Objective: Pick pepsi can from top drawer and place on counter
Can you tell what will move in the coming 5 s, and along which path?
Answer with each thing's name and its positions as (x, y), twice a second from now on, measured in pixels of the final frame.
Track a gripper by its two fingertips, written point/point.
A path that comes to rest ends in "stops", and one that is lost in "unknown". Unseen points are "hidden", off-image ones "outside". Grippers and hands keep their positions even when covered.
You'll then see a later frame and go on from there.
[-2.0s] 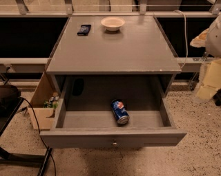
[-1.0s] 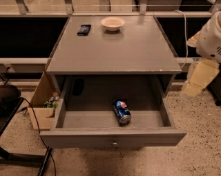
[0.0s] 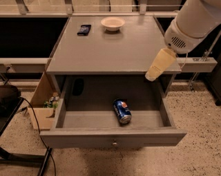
robot gripper with yellow fingers: (148, 78)/(169, 39) (145, 80)/(171, 45) (142, 78)/(174, 52) (138, 72)/(176, 55) (136, 69)/(177, 56) (133, 74)/(176, 63) (125, 80)/(169, 74) (114, 85)/(158, 81) (105, 89)/(149, 86) (99, 95)/(142, 92) (97, 100)/(139, 97)

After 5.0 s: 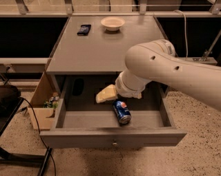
robot gripper with yellow fingers: (97, 100)/(139, 97) (97, 103)/(138, 98) (98, 105)/(137, 100) (99, 107)/(137, 102) (103, 111)/(139, 106) (105, 113)/(140, 109) (106, 113)/(141, 111) (105, 112)/(140, 110) (103, 111)/(137, 109) (108, 111)/(132, 110) (111, 111)/(130, 110)

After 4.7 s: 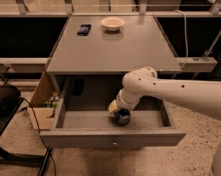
blue pepsi can: (121, 112) (121, 112) (120, 112) (120, 111) (120, 110) (122, 108) (123, 107) (124, 106) (128, 100) (133, 94) (133, 93)
robot gripper with yellow fingers: (110, 111)/(131, 110) (111, 111)/(129, 109) (113, 111)/(128, 109) (112, 111)/(128, 109) (112, 110)/(128, 108) (114, 108)/(130, 106) (114, 108)/(131, 105) (115, 107)/(131, 103) (118, 102)/(135, 97) (123, 96)/(139, 91) (123, 95)/(138, 88)

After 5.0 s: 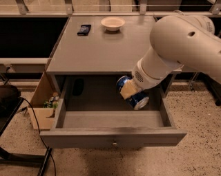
blue pepsi can: (133, 93) (133, 90) (133, 84) (133, 77) (135, 74) (136, 70) (138, 62) (139, 54) (140, 51) (139, 48) (139, 48)
robot gripper with yellow fingers: (123, 95)/(138, 88) (123, 93)/(138, 85) (123, 86)/(138, 78) (124, 79)/(138, 70) (127, 77)/(141, 68) (129, 73)/(143, 64) (131, 65)/(146, 57) (132, 58)/(147, 50) (133, 54)/(148, 47) (132, 52)/(147, 45) (132, 52)/(147, 45)

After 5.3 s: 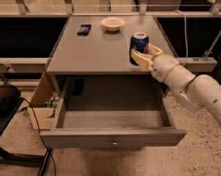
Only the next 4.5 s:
blue pepsi can: (139, 49) (137, 49) (137, 50) (137, 51) (137, 52) (138, 54) stops
robot gripper with yellow fingers: (132, 52)/(147, 46) (130, 53)/(146, 46) (130, 53)/(145, 47) (130, 54)/(146, 48) (131, 55)/(146, 50) (131, 57)/(146, 52) (132, 57)/(146, 53) (132, 57)/(146, 53) (130, 60)/(147, 52) (128, 63)/(148, 51)

